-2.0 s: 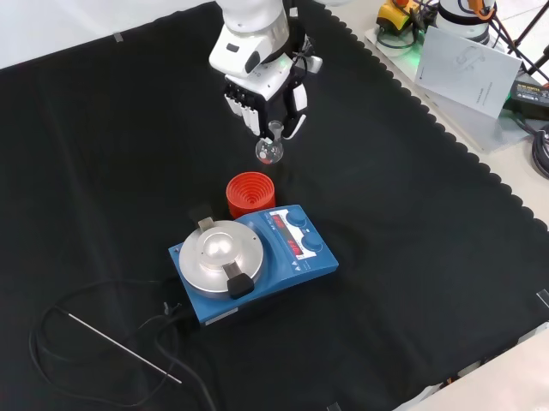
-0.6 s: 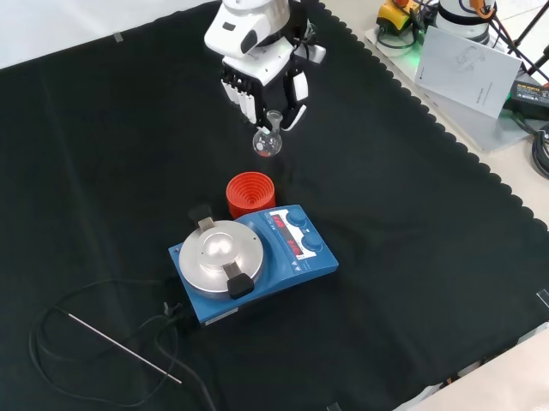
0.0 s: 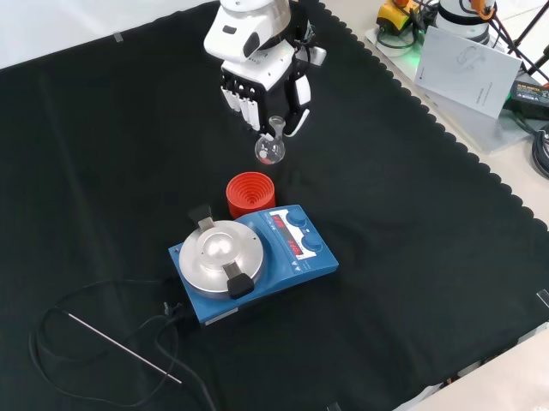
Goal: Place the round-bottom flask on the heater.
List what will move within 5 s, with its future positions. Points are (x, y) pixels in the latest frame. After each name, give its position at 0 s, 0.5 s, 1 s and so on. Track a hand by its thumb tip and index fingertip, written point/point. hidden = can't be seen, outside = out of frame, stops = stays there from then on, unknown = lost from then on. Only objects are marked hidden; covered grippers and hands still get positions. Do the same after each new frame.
clear glass round-bottom flask: (271, 145) (266, 156) (262, 167) (257, 177) (255, 189) (251, 201) (242, 206) (232, 209) (224, 213) (218, 220) (215, 225)
white and black five-fingered robot hand: (287, 134)/(271, 138) (283, 145)/(266, 149) (279, 156)/(262, 160) (274, 166)/(257, 171) (272, 177)/(256, 183) (269, 189)/(253, 195) (260, 193)/(244, 200) (250, 196)/(233, 203) (241, 201)/(224, 207) (236, 208)/(217, 214) (231, 213)/(212, 219)

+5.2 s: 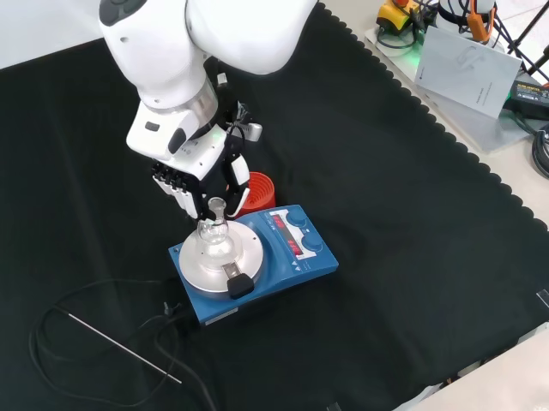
clear glass round-bottom flask: (214, 226) (218, 227) (222, 227) (225, 229) (225, 233) (224, 237) (221, 239) stops
white and black five-fingered robot hand: (230, 215)/(211, 221) (234, 215)/(215, 221) (238, 216)/(220, 222) (240, 217)/(223, 224) (241, 222)/(223, 228) (241, 227)/(224, 233) (240, 228)/(223, 234) (238, 228)/(221, 234) (236, 229)/(220, 235) (235, 230)/(219, 235) (235, 234)/(218, 239)

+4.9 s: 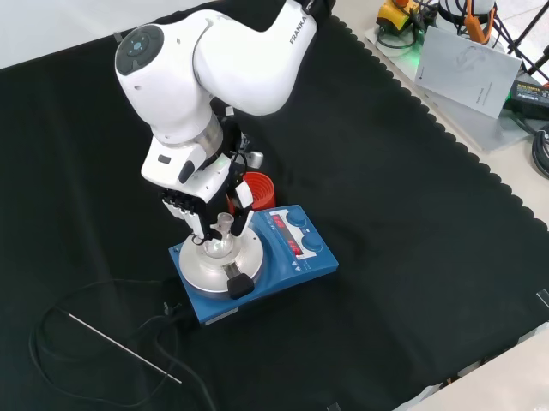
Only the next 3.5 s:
white and black five-fingered robot hand: (235, 234)/(218, 239) (235, 235)/(216, 240) (236, 232)/(202, 229) (238, 222)/(194, 223) (239, 212)/(188, 216) (238, 201)/(186, 205) (238, 188)/(186, 191) (239, 176)/(186, 180)

